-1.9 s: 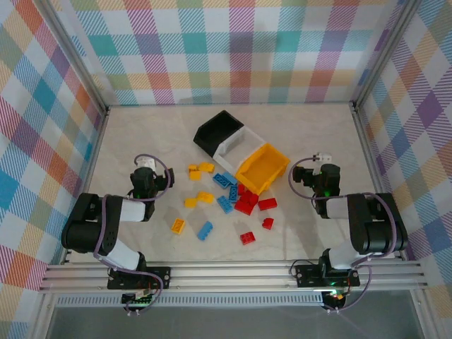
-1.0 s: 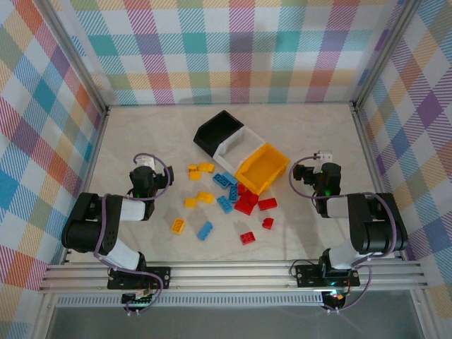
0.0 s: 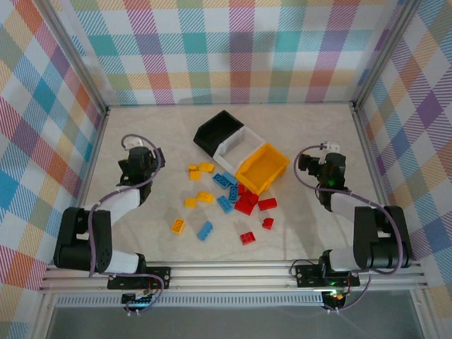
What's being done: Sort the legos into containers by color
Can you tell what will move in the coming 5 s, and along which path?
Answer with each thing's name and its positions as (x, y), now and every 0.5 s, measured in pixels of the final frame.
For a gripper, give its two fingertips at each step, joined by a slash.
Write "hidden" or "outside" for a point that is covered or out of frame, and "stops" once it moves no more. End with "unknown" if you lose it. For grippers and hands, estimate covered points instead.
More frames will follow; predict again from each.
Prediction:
robot's left gripper: (129, 159)/(153, 151) (127, 146)/(151, 134) (149, 151)/(173, 140) (171, 180)/(194, 171) (171, 197)/(193, 186) (169, 205)/(191, 193) (168, 206)/(190, 195) (168, 207)/(190, 195) (172, 204)/(193, 193) (170, 205)/(191, 194) (167, 208)/(189, 197)
robot's right gripper: (306, 154)/(330, 157) (315, 126)/(337, 137) (301, 129)/(319, 144) (279, 152)/(298, 166) (267, 184)/(287, 197) (268, 176)/(287, 187) (275, 163)/(294, 175) (279, 151)/(298, 161) (268, 200)/(287, 204) (264, 221)/(280, 224) (261, 221)/(274, 225)

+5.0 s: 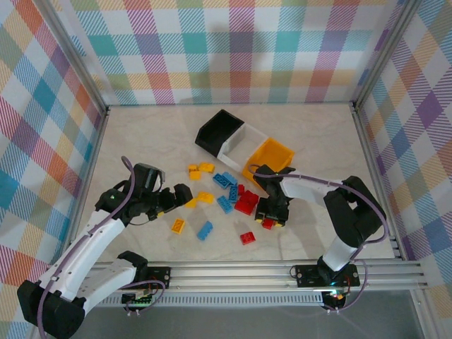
small red brick: (268, 223) (269, 224) (273, 222) (278, 191) (274, 162) (271, 160) (270, 164) (267, 168) stops
robot's left gripper: (167, 208)/(189, 197) (166, 211)/(188, 199) (167, 211)/(189, 198) (173, 208)/(193, 195) (173, 209)/(194, 197) (172, 211)/(193, 199) (171, 213)/(193, 201) (171, 212)/(192, 200) (171, 211)/(192, 199) (176, 210)/(197, 198) (177, 207)/(198, 196)
robot's right gripper: (261, 221)/(274, 225) (265, 222)/(273, 224) (270, 219)/(277, 221) (275, 185)/(282, 188) (270, 159)/(277, 162) (268, 158)/(275, 160) (267, 163)/(273, 165) (265, 163)/(275, 166) (265, 152)/(281, 156) (272, 199)/(294, 201) (263, 207)/(284, 207)

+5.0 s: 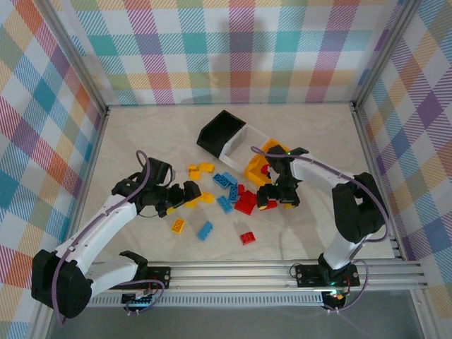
small red brick: (266, 169) (266, 169) hidden hidden hidden hidden hidden hidden (268, 170) (270, 175) (271, 179)
long red brick: (268, 204) (268, 204) (268, 204) (268, 204) (271, 203) (271, 202) (274, 188) (273, 171) (268, 161) hidden hidden
robot's left gripper: (177, 207)/(198, 196) (176, 207)/(197, 196) (174, 210)/(195, 197) (173, 210)/(194, 198) (173, 210)/(194, 198) (172, 214)/(193, 201) (172, 214)/(193, 201) (175, 206)/(197, 195) (170, 210)/(192, 199) (166, 221)/(188, 215) (170, 224)/(188, 222)
robot's right gripper: (263, 207)/(284, 207) (261, 205)/(282, 204) (259, 206)/(277, 204) (261, 210)/(279, 207) (263, 207)/(279, 202) (264, 204)/(278, 200) (268, 200)/(283, 197) (264, 159)/(279, 158) (263, 160)/(280, 159) (264, 154)/(285, 155) (263, 176)/(284, 179)

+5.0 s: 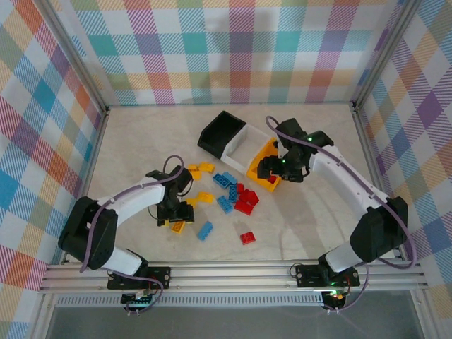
medium yellow brick: (178, 226) (183, 212) (188, 198) (208, 163) (220, 143) (222, 144) (222, 145) (222, 145) (222, 145) (222, 145) hidden
long blue brick: (205, 230) (205, 230) (205, 230) (205, 230) (205, 230) (205, 230) (205, 231) (204, 231) (212, 216) (230, 179) (241, 158)
robot's left gripper: (170, 224)/(188, 222) (173, 227)/(183, 227) (185, 197)/(192, 196) (215, 136)/(221, 135) (214, 137)/(225, 134) (199, 168)/(213, 167) (192, 221)/(209, 225) (200, 225)/(213, 229) (203, 228)/(208, 230) (229, 174)/(234, 175) (242, 151)/(247, 153)
robot's right gripper: (263, 176)/(284, 178) (262, 177)/(283, 180) (260, 177)/(282, 180) (260, 177)/(281, 180) (261, 183)/(282, 187) (260, 191)/(281, 196) (255, 208)/(276, 211) (256, 211)/(276, 216) (257, 213)/(278, 217) (260, 214)/(282, 218) (265, 215)/(286, 218)

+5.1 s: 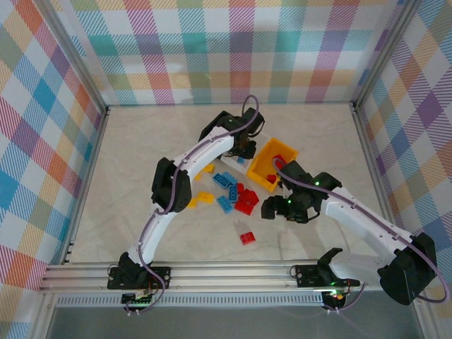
medium red brick: (247, 238) (247, 238) (247, 238) (247, 238) (249, 236) (252, 232) (266, 176) (266, 164) (271, 162) stops
robot's left gripper: (241, 153)/(246, 154) (239, 151)/(250, 154) (203, 172)/(217, 174) (181, 196)/(196, 196) (175, 200)/(190, 200) (175, 202)/(190, 201) (180, 205)/(195, 204) (181, 206)/(196, 206) (181, 202)/(196, 202) stops
robot's right gripper: (266, 216)/(287, 219) (267, 220)/(288, 221) (250, 238)/(270, 234) (237, 240)/(256, 234) (241, 240)/(256, 235) (247, 237)/(258, 232) (257, 176)/(270, 174) (261, 165)/(276, 162) (262, 164)/(279, 163) (265, 186)/(284, 187) (262, 188)/(281, 190)

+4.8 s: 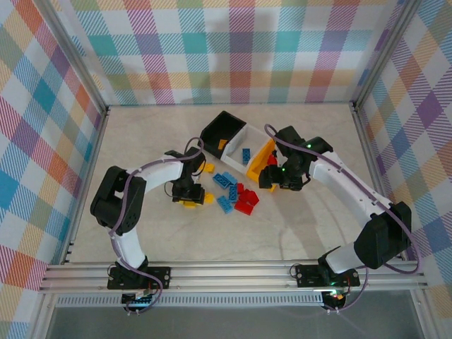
small yellow brick: (190, 203) (187, 196) (193, 173) (212, 135) (220, 134) stops
small red brick: (254, 199) (254, 199) (254, 199) (254, 199) (254, 199) (254, 199) (254, 199) (256, 194) (258, 188) (261, 181) (265, 175)
robot's left gripper: (184, 202)/(197, 203) (184, 203)/(193, 204) (187, 160)/(196, 160) (209, 135)/(219, 133) (212, 137)/(224, 134) (186, 167)/(201, 165) (177, 183)/(192, 181) (177, 183)/(192, 181) (178, 184)/(193, 181) (186, 191)/(201, 190) (193, 198)/(208, 197)
robot's right gripper: (264, 187)/(282, 188) (262, 189)/(280, 191) (258, 191)/(276, 193) (257, 193)/(275, 195) (256, 195)/(275, 196) (246, 211)/(263, 208) (244, 199)/(260, 194) (245, 197)/(257, 193) (251, 194)/(259, 191) (262, 151)/(271, 150) (263, 157)/(278, 155)

